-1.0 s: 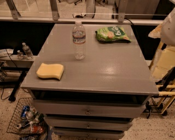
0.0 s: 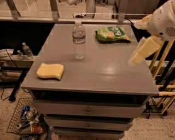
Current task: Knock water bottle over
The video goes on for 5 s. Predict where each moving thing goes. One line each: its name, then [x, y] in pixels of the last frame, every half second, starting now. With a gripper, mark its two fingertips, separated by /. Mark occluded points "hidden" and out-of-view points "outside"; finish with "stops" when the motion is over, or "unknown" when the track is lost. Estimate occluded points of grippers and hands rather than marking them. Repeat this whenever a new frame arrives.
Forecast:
clear plastic water bottle: [79, 41] [79, 41] [79, 41] [79, 41] [79, 41] [79, 41] [79, 41] [81, 40] [88, 34] [91, 27] [88, 33]
robot gripper with yellow fingers: [131, 64]/[134, 25] [110, 49]/[120, 14] [103, 49]/[114, 17] [94, 50]/[106, 23] [83, 50]/[97, 26] [74, 49]/[89, 28] [68, 47]/[81, 30] [73, 42]/[80, 32] [82, 37]/[85, 28] [85, 32]/[87, 24] [85, 39]/[84, 30]

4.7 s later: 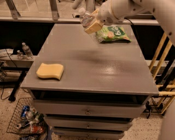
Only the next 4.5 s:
clear plastic water bottle: [92, 26] [86, 36] [84, 42] [83, 45] [83, 45] [84, 48] [89, 52] [94, 56] [97, 60] [99, 63]
robot gripper with yellow fingers: [86, 32]/[87, 24] [84, 43]/[82, 34] [83, 49]/[80, 40] [83, 53]/[80, 43] [83, 53]/[79, 43] [85, 56]/[75, 38] [90, 59]/[74, 32] [94, 57]/[79, 29] [104, 57]/[88, 26] [114, 60]/[99, 26]

